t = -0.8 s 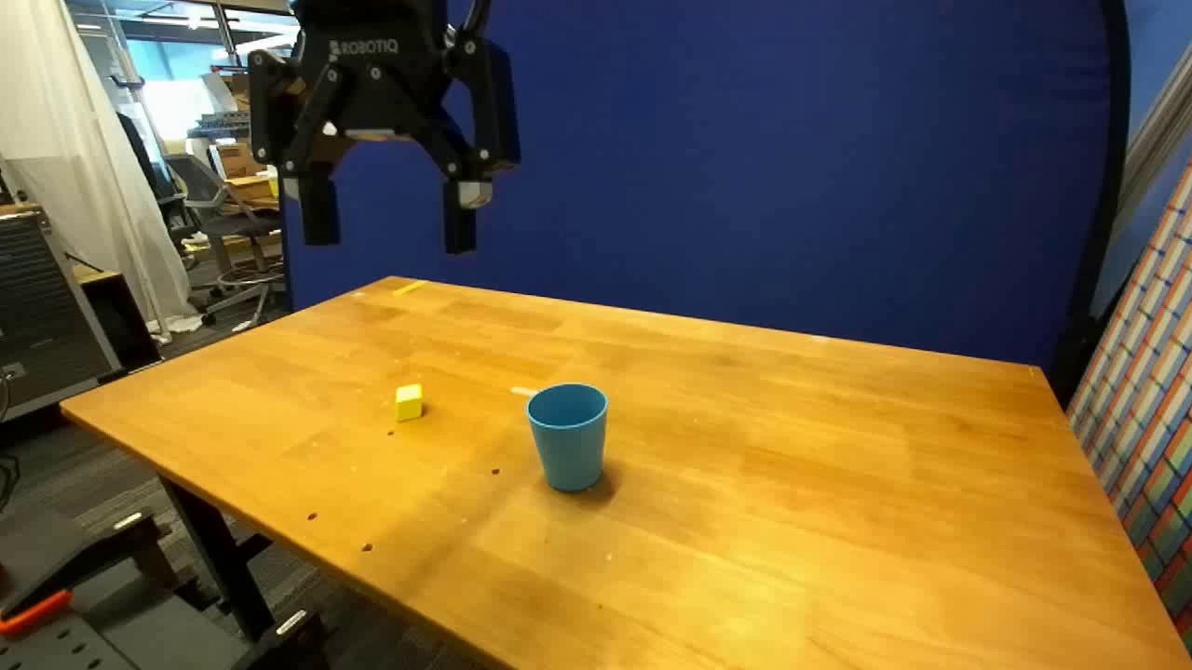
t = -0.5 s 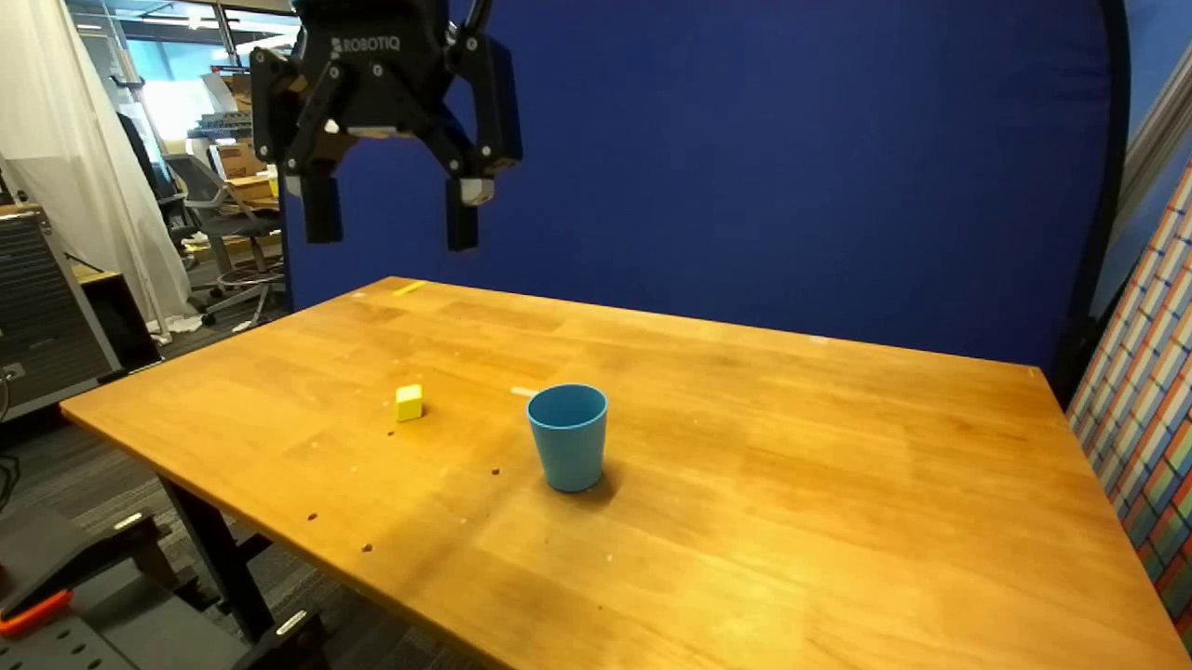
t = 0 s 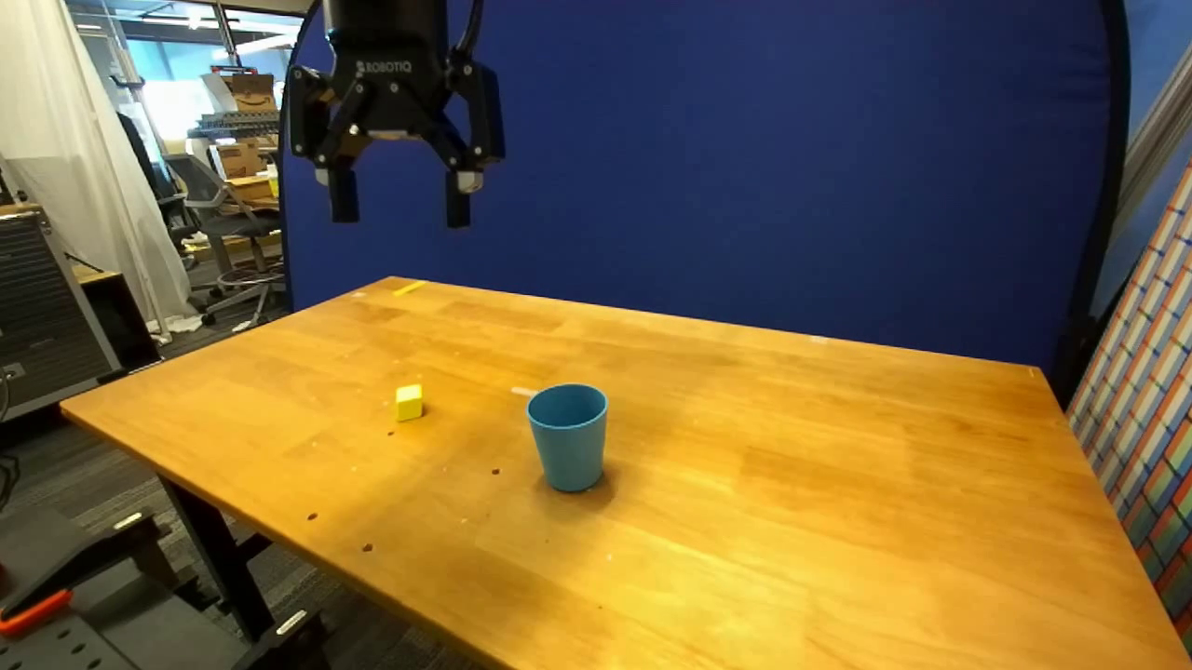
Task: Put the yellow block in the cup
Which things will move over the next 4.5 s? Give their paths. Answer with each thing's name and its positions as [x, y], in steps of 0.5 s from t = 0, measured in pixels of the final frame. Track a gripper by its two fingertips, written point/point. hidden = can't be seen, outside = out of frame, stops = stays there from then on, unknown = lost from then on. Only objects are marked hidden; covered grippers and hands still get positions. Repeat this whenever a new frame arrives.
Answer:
yellow block: [410, 402] [410, 402] [410, 402] [410, 402] [410, 402] [444, 377] [501, 341] [534, 334] [537, 382] [557, 419]
gripper: [458, 228]/[352, 225] [436, 284]/[360, 281] [454, 357]/[386, 350] [441, 388]/[374, 380] [430, 408]/[377, 403] [439, 404]/[415, 402] [544, 342]/[520, 338] [545, 353]/[526, 343] [545, 394]/[530, 382] [562, 412]/[537, 384]

